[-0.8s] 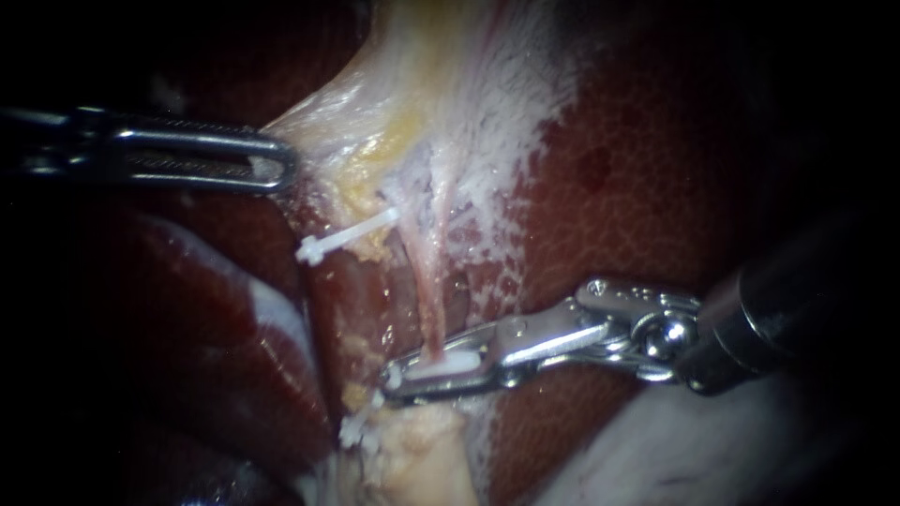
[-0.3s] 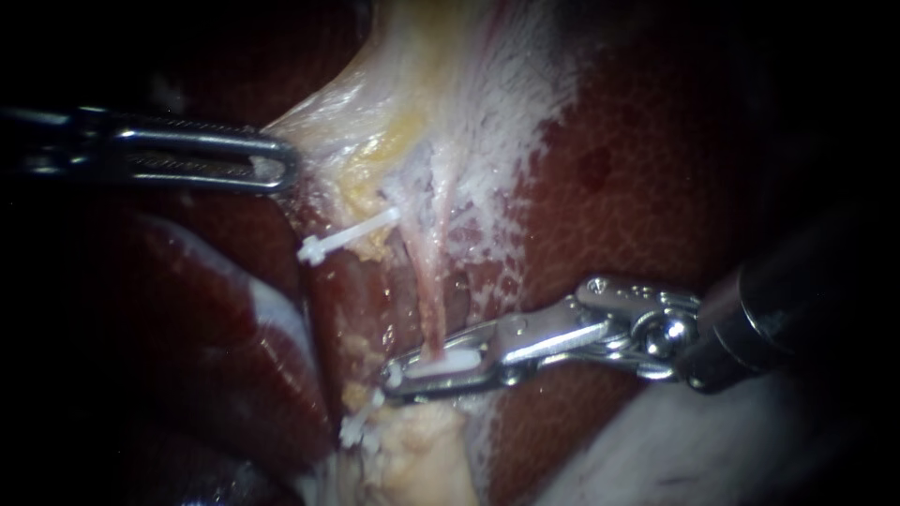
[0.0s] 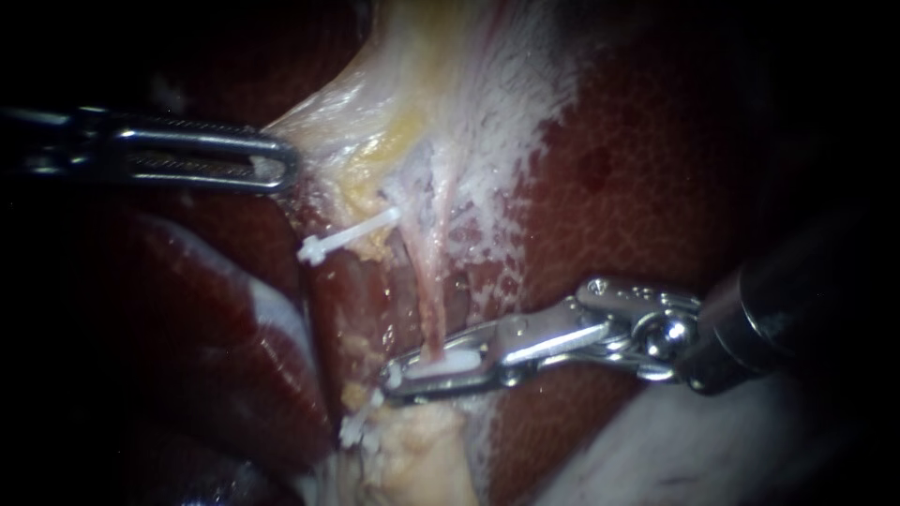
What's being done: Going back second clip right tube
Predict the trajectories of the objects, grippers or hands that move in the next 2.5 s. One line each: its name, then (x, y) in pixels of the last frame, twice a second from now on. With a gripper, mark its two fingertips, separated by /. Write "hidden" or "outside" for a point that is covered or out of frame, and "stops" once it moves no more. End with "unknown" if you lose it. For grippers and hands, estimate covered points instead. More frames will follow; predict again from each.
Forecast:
gallbladder with pale connective tissue: (401, 124) (402, 125) (405, 128) (419, 134) (424, 134) (429, 135)
slender white surgical clip: (349, 236) (352, 239) (356, 243) (397, 257) (407, 257) (418, 257)
left gripper: (298, 160)/(295, 176) (300, 163)/(297, 179) (302, 169)/(300, 184) (340, 190)/(336, 205) (353, 187)/(349, 202) (366, 184)/(361, 200)
right gripper: (388, 372)/(385, 392) (427, 322)/(420, 398) (457, 299)/(457, 385) (529, 263)/(534, 354) (540, 253)/(547, 346) (551, 243)/(560, 339)

